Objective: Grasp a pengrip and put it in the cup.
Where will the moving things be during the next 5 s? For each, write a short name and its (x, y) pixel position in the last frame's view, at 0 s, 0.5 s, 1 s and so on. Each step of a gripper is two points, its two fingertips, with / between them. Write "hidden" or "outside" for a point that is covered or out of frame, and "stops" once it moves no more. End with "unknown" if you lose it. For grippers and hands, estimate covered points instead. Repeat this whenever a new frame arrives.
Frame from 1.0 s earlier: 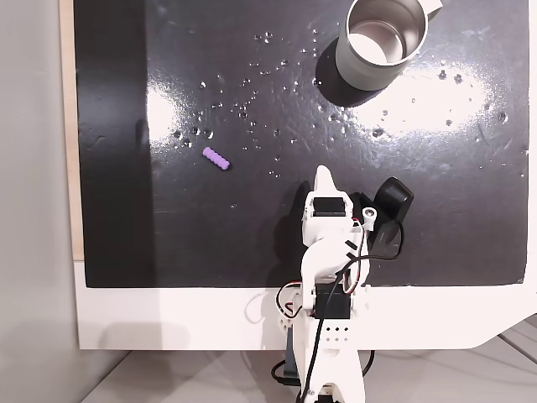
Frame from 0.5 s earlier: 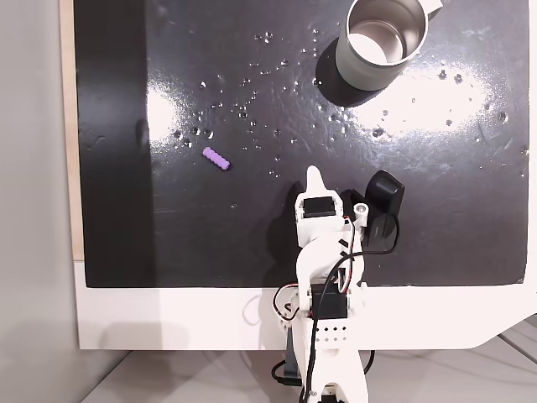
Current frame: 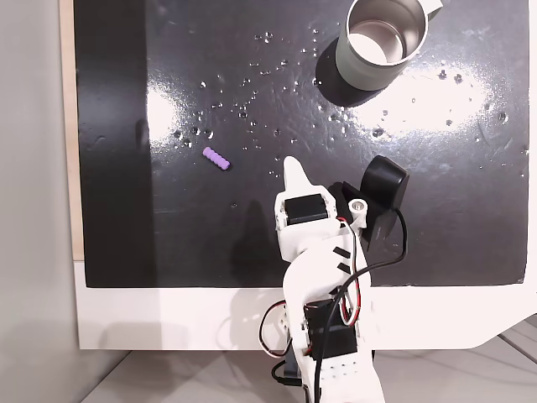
purple pen grip: (216, 159) (216, 159) hidden (216, 159) hidden hidden hidden hidden (262, 117) (335, 73) (368, 35)
gripper: (290, 163)/(290, 163) (245, 156)/(245, 156) (209, 166)/(212, 149) (197, 176)/(213, 135) (214, 172)/(232, 136) (217, 174)/(229, 150) (216, 171)/(216, 171) (196, 158)/(196, 158) (254, 136)/(254, 136) (345, 81)/(345, 81) (371, 45)/(371, 44)

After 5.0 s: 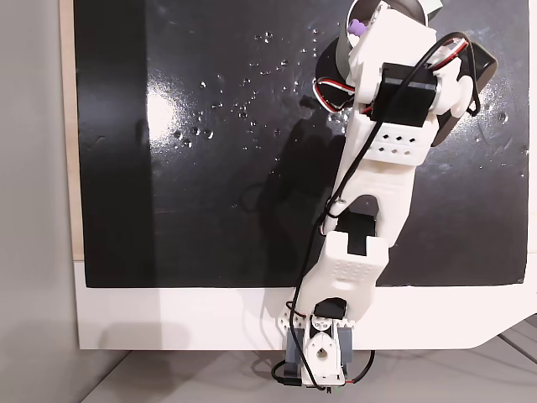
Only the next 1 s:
purple pen grip: (368, 35) (396, 9) (377, 39)
gripper: (371, 45)/(371, 44) (397, 13)/(397, 13) (395, 13)/outside

